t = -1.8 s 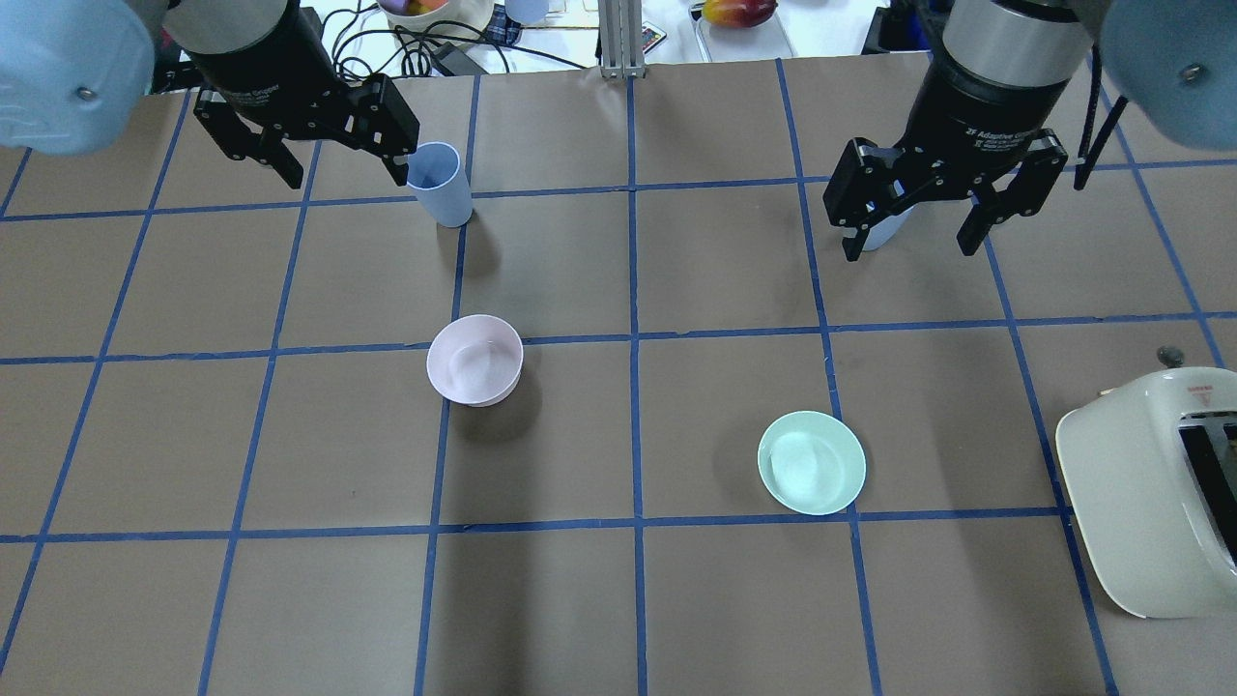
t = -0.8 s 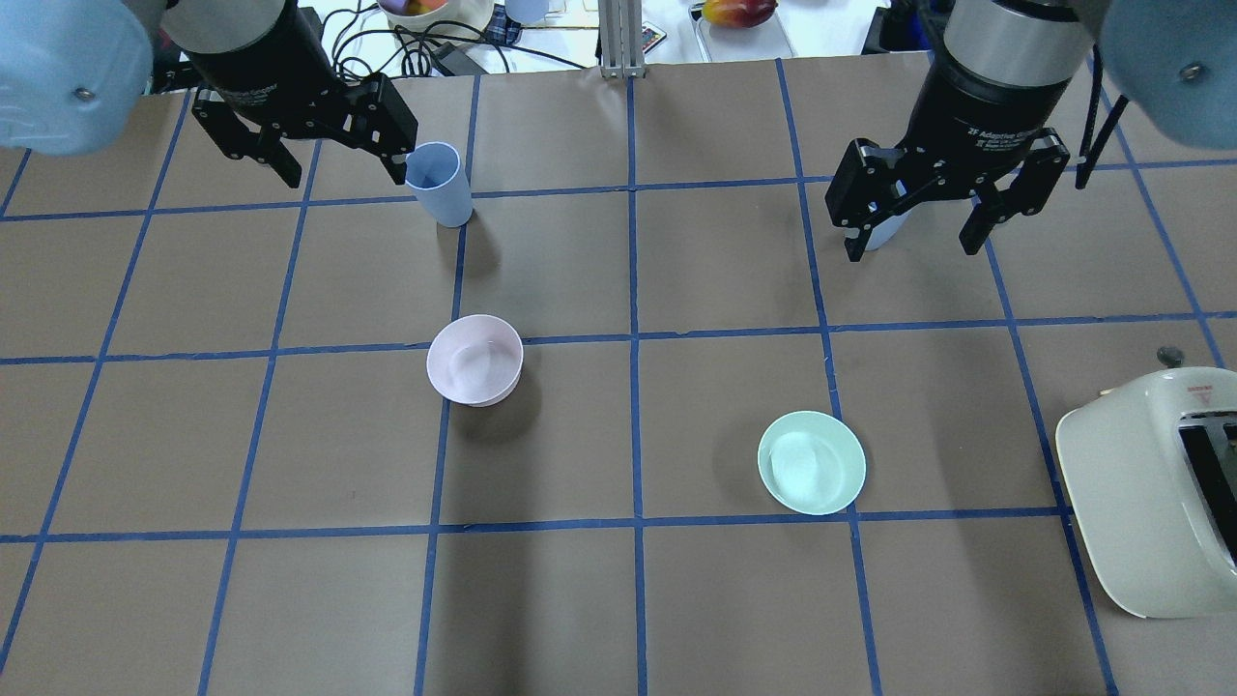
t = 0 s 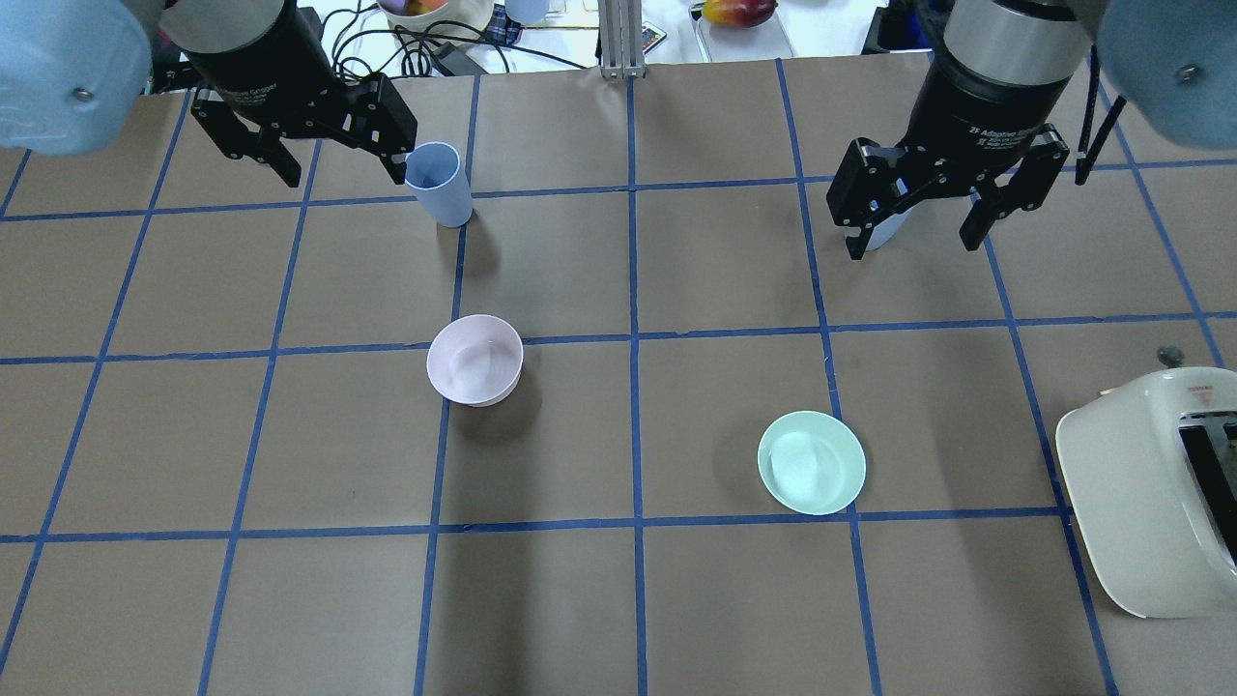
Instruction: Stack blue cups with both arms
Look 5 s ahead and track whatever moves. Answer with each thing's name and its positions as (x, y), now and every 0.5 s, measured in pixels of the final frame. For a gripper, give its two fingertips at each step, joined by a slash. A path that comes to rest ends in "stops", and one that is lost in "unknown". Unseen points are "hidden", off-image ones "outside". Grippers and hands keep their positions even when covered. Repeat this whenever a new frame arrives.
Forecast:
robot's left gripper: (303, 179)/(399, 175) (303, 179)/(399, 175) (303, 179)/(399, 175) (303, 178)/(399, 174) (313, 180)/(407, 175) (351, 153)/(434, 146) (402, 160)/(470, 155) (415, 150)/(480, 146) (429, 162)/(479, 159) (453, 162)/(464, 162) (480, 158)/(483, 158)
robot's right gripper: (856, 251)/(961, 243) (857, 251)/(961, 243) (856, 253)/(960, 245) (857, 250)/(959, 243) (865, 237)/(967, 233) (863, 192)/(961, 188) (905, 149)/(993, 152) (890, 136)/(964, 135) (884, 151)/(954, 149) (884, 189)/(953, 188) (879, 204)/(947, 202)

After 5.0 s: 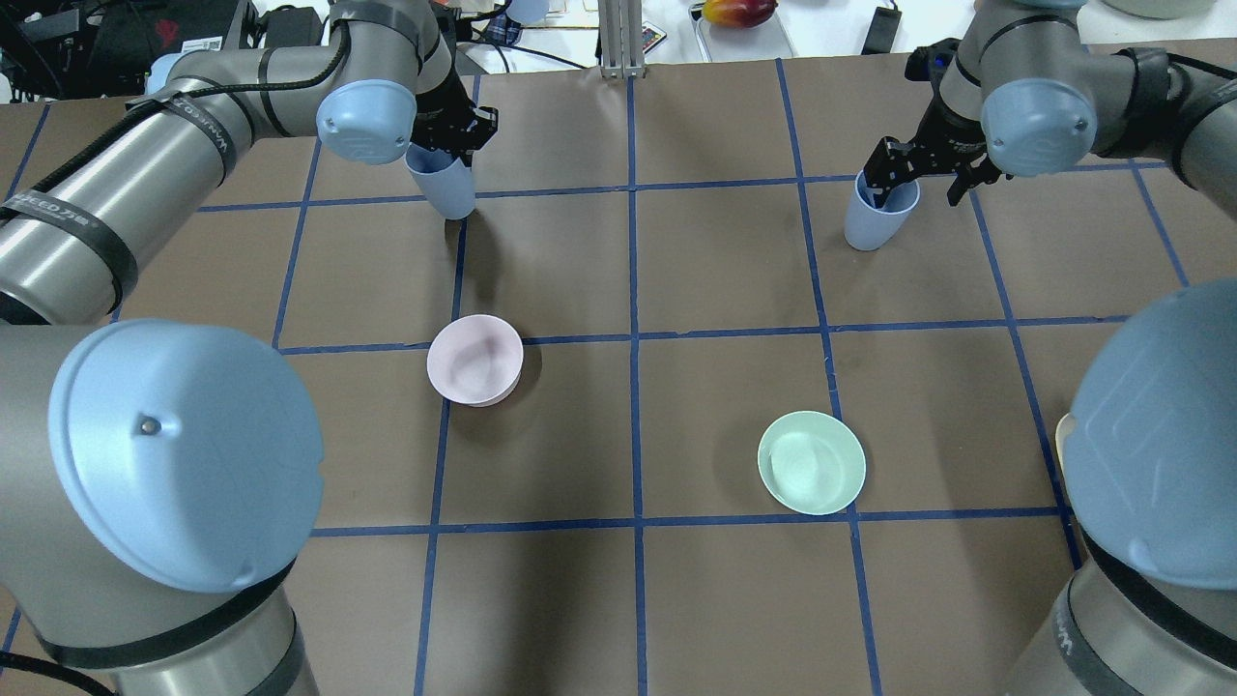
blue cup: (443, 178) (543, 214) (598, 256) (614, 266) stops
blue cup: (879, 205) (878, 207) (882, 220) (885, 205) (886, 179) (857, 167) (770, 176) (665, 198) (612, 221) (615, 231) (617, 237)
robot's left gripper: (472, 157)/(475, 157) (564, 181)/(567, 181) (625, 234)/(628, 233) (635, 239)/(638, 238) (639, 239)/(641, 238) (602, 227)/(641, 211) (479, 185)/(565, 156) (314, 246)/(416, 233) (306, 219)/(406, 201) (306, 218)/(406, 199) (295, 224)/(395, 204)
robot's right gripper: (880, 202)/(948, 201) (881, 222)/(939, 222) (905, 230)/(912, 230) (914, 214)/(919, 214) (911, 185)/(916, 186) (873, 172)/(878, 172) (774, 182)/(779, 182) (661, 211)/(666, 212) (646, 228)/(650, 229) stops

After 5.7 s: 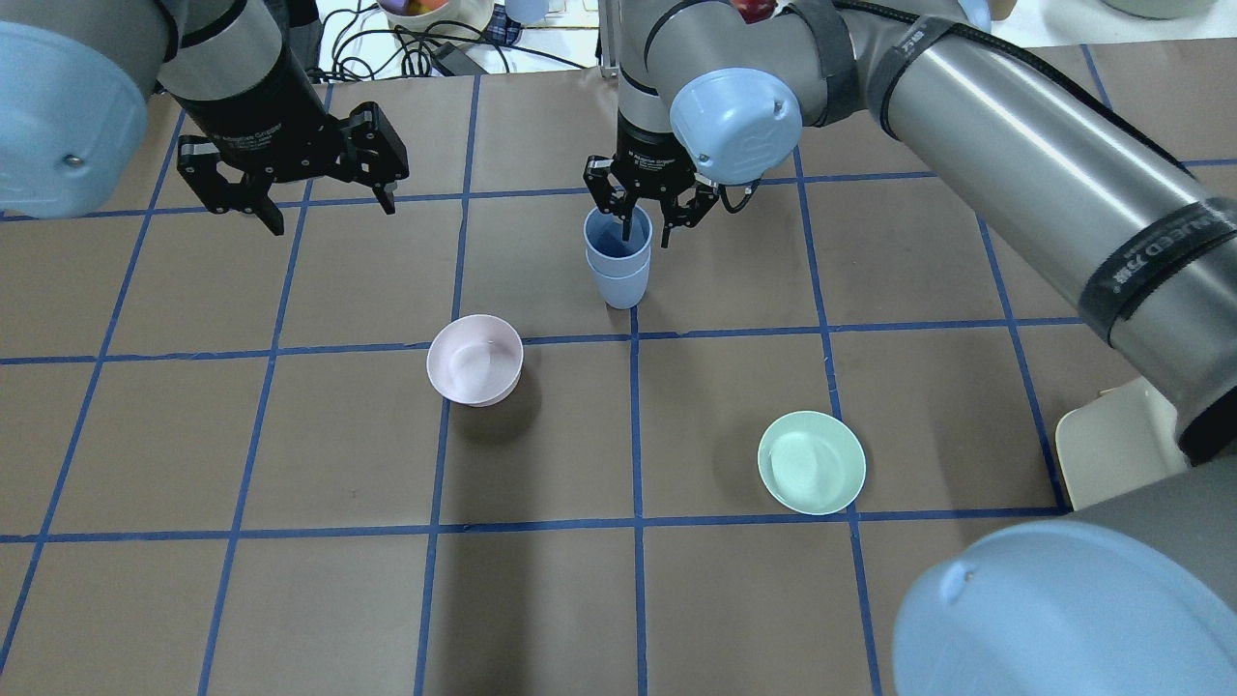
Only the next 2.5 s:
robot's right gripper: (632, 234)/(665, 240) (650, 196)/(727, 209) (749, 170)/(839, 173) (837, 169)/(937, 169) (849, 193)/(954, 193) (848, 199)/(953, 200)

